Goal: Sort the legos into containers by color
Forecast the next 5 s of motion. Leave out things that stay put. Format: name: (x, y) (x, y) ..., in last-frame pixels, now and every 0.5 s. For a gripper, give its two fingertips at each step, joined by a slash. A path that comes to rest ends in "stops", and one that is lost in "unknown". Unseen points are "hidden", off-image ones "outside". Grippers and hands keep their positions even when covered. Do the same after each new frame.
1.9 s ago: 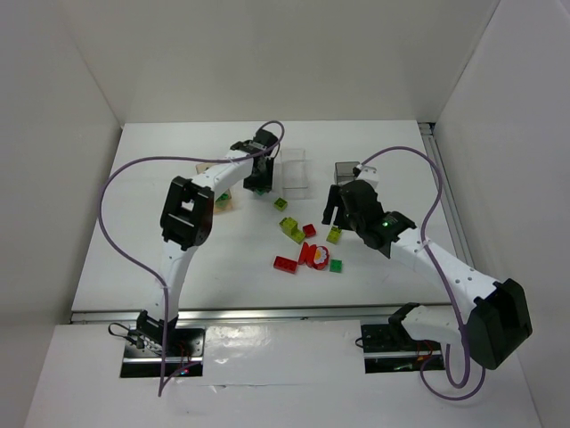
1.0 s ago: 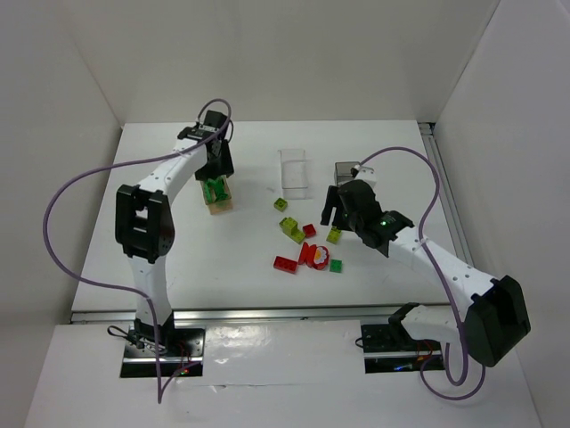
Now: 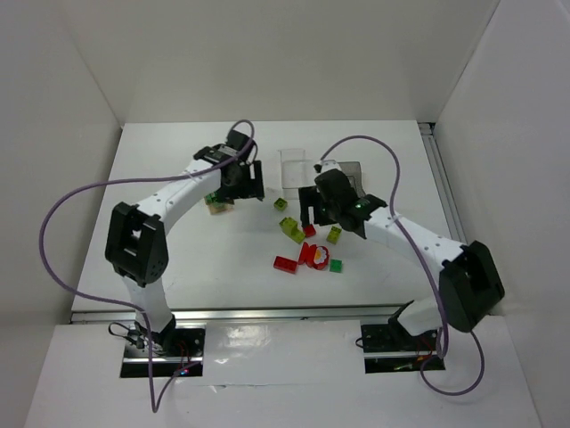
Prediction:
long lime brick: (294, 233) (294, 233) (292, 229) (286, 211) (282, 223) (281, 226) (279, 225) (279, 223) (284, 218) stops
small lime brick: (288, 223) (288, 223) (288, 218) (289, 195) (287, 205) (286, 207) (296, 202) (306, 197) hidden (349, 194) (349, 197)
rounded lime brick: (289, 226) (289, 226) (288, 222) (284, 201) (281, 209) (280, 210) (278, 210) (278, 210) (283, 207) stops
robot's left gripper: (234, 202)/(259, 198) (216, 202)/(241, 196) (219, 202)/(244, 196) (233, 209)/(256, 205) (258, 213)/(267, 213) (274, 219)/(277, 223) (276, 220)/(277, 221) (272, 215)/(274, 216) (278, 210)/(280, 211) stops
robot's right gripper: (302, 218)/(328, 213) (286, 229)/(306, 217) (287, 228)/(295, 223) (287, 201)/(295, 198) (285, 211)/(290, 210) (284, 214)/(287, 213) (286, 215)/(288, 214) (316, 194)/(324, 195) (340, 173)/(351, 176) (330, 171)/(350, 176) (291, 201)/(300, 198)

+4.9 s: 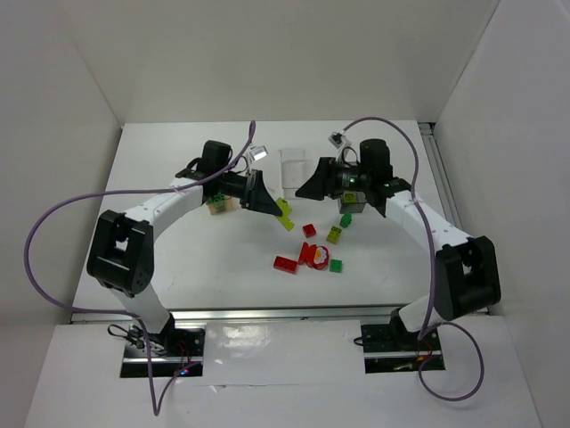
long lime brick: (285, 220) (285, 220) (283, 223) (288, 210) (308, 188) (337, 172) (351, 185) (351, 181) (351, 181) hidden hidden
rounded lime brick: (284, 208) (284, 207) (307, 184) hidden hidden (350, 188) (350, 190) (350, 190) hidden hidden hidden
robot's left gripper: (279, 213)/(281, 213) (279, 212)/(281, 213) (278, 214)/(279, 215) (277, 207)/(280, 207) (297, 180)/(302, 179) (331, 169)/(336, 168) (340, 179)/(358, 174) (301, 145)/(319, 143) (237, 172)/(262, 166) (234, 173)/(259, 167) (232, 176)/(258, 169)
robot's right gripper: (296, 193)/(306, 191) (284, 211)/(288, 208) (303, 193)/(308, 193) (340, 170)/(350, 173) (341, 176)/(363, 183) (382, 180)/(404, 196) (394, 192)/(416, 210) (354, 207)/(377, 219) (323, 228)/(345, 237) (328, 233)/(344, 238) (330, 198)/(339, 202)

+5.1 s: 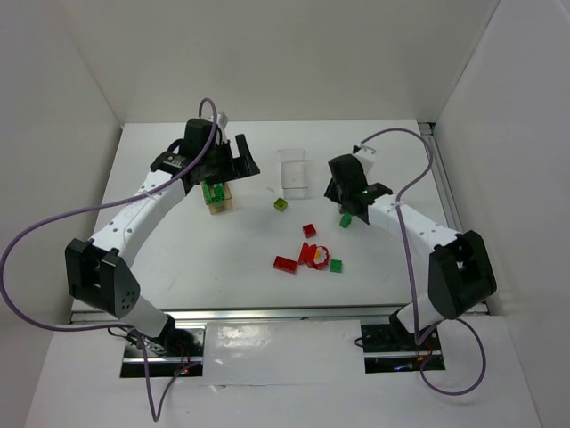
small lime brick: (281, 204) (281, 204) (281, 204) (281, 204) (281, 204) hidden hidden (342, 189) hidden (342, 189) hidden
robot's left gripper: (231, 177)/(258, 171) (229, 184)/(257, 179) (221, 187)/(248, 180) (194, 185)/(221, 172) (191, 187)/(218, 174) (191, 187)/(218, 174) (189, 186)/(215, 174) (194, 186)/(221, 175) (207, 192)/(235, 184) stops
robot's right gripper: (333, 189)/(343, 193) (345, 160)/(356, 165) (339, 161)/(353, 166) (268, 213)/(292, 210) (263, 204)/(283, 202) (276, 209)/(286, 207) (341, 168)/(351, 171) (344, 175)/(356, 178) (297, 230)/(322, 226) (304, 231)/(313, 229) (303, 190)/(313, 189)

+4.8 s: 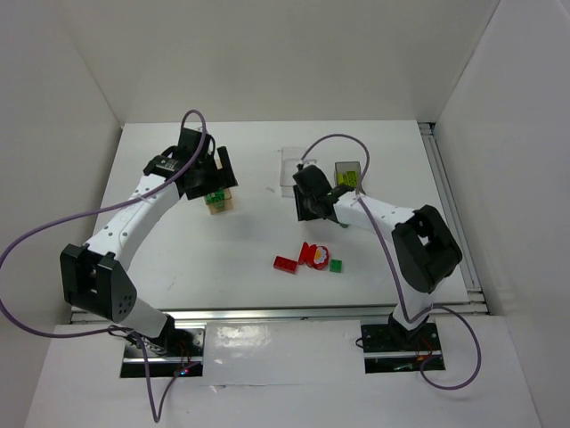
long red brick: (285, 265) (285, 265) (285, 265) (285, 265) (285, 265) (285, 258) hidden (286, 175) stops
robot's left gripper: (207, 192)/(234, 184) (202, 191)/(229, 183) (200, 191)/(227, 182) (201, 192)/(229, 183) (202, 191)/(229, 182) (201, 191)/(228, 182) (192, 189)/(219, 180) (188, 187)/(216, 178) (192, 189)/(220, 180) (207, 196)/(234, 190) (208, 197)/(235, 190)
robot's right gripper: (302, 214)/(311, 212) (298, 167)/(307, 167) (302, 177)/(317, 176) (275, 252)/(295, 239) (276, 272)/(289, 257) (280, 260)/(288, 252) (284, 172)/(294, 170) (290, 164)/(310, 162) (299, 213)/(313, 212) (304, 256)/(330, 251) (333, 231)/(357, 234)

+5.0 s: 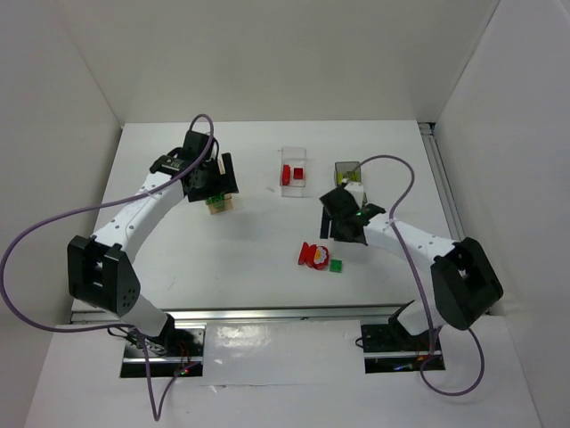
robot's left gripper: (208, 197)/(235, 190) (209, 195)/(236, 189) (207, 194)/(234, 188) (159, 193)/(186, 179) (132, 204)/(156, 184) (136, 203)/(160, 184) (156, 202)/(179, 185) (173, 203)/(198, 189) (173, 201)/(198, 187) (168, 200)/(192, 185) (146, 205)/(168, 185)
robot's right gripper: (329, 233)/(353, 236) (339, 223)/(361, 228) (336, 217)/(344, 218) (259, 184)/(267, 183) (207, 174)/(218, 171) (237, 189)/(250, 185) (322, 246)/(344, 250) (330, 269)/(351, 273) (334, 263)/(343, 264) (285, 204)/(295, 204) (222, 177)/(232, 174)

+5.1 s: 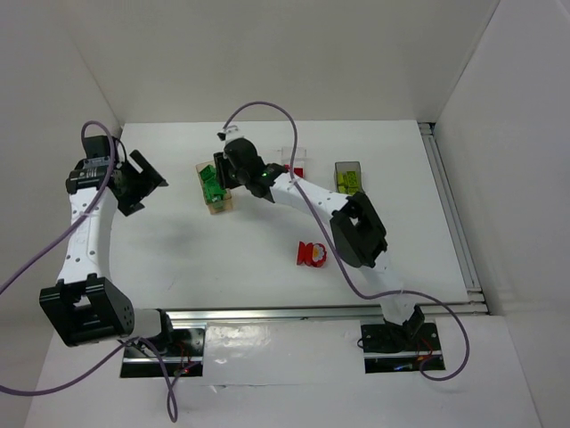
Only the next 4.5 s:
red flower lego piece: (312, 254) (312, 254) (312, 254) (312, 254) (303, 253) (289, 252) (290, 254) (287, 252) (294, 242) (296, 239)
robot's left gripper: (143, 205)/(164, 184) (144, 206)/(165, 186) (158, 204)/(182, 188) (213, 208)/(238, 203) (232, 207)/(257, 205) (224, 204)/(250, 201) (221, 204)/(247, 200) (221, 206)/(246, 202) (253, 219)/(274, 216) (285, 231)/(299, 229)
robot's right gripper: (217, 179)/(226, 176) (208, 190)/(229, 181) (256, 192)/(271, 188) (307, 251)/(334, 251) (296, 262)/(319, 261) (281, 258)/(305, 248) (283, 264)/(309, 254) (279, 263)/(299, 254) (292, 255)/(311, 245) (291, 256)/(309, 245)

